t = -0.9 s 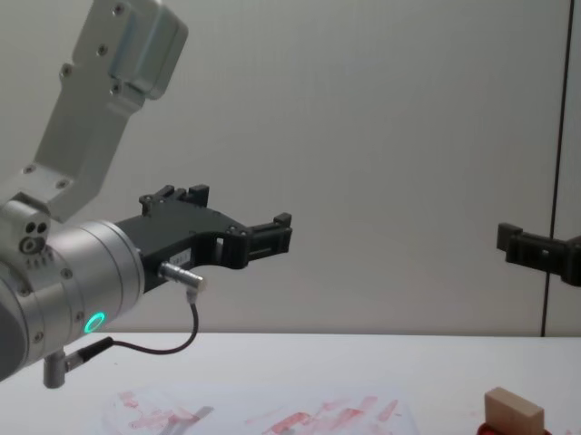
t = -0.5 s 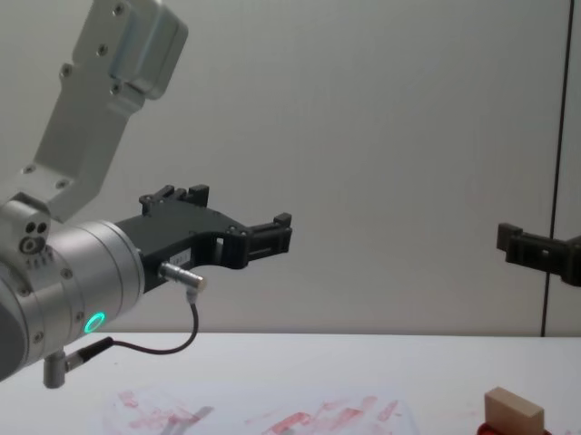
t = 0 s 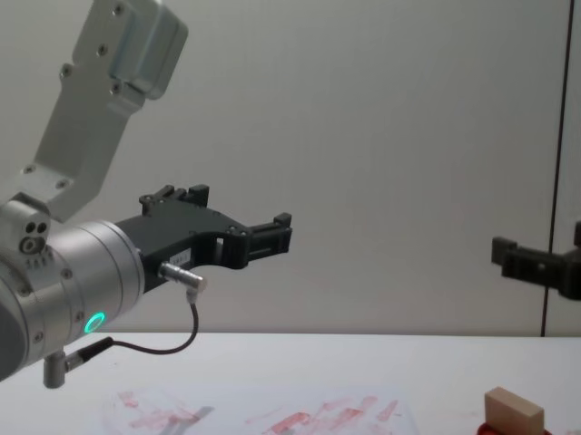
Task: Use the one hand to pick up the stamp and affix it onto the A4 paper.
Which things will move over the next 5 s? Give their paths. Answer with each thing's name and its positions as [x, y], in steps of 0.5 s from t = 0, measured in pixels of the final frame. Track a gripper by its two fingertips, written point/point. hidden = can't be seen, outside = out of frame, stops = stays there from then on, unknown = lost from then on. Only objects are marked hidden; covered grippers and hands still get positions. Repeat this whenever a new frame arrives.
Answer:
wooden block stamp: [514, 415] [514, 415] [514, 415] [514, 415] [515, 415] [508, 403] [483, 393] [448, 409] [413, 425] [393, 433] [396, 433]
robot's right gripper: [474, 266]/[549, 247] [481, 328]/[548, 302] [486, 385]/[548, 352] [485, 422]/[542, 387] outside/[525, 416] [495, 424]/[509, 416] [458, 388]/[471, 381] [399, 400]/[413, 391] outside outside outside

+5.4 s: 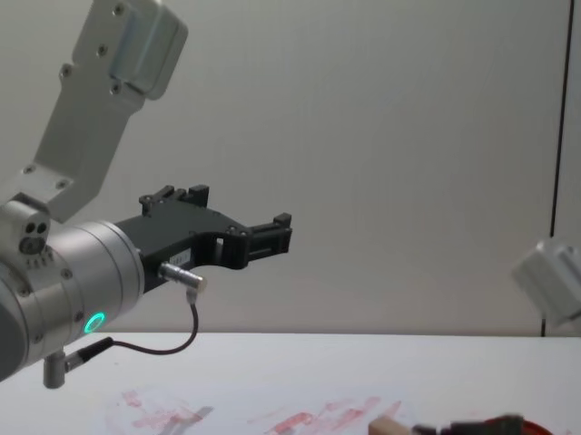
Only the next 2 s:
wooden block stamp: [398, 433] [444, 385] [484, 366] [500, 398] [506, 412]
robot's right gripper: outside [426, 375]/[439, 368] [468, 378]/[481, 370] [487, 416]/[499, 407] outside/[509, 429]

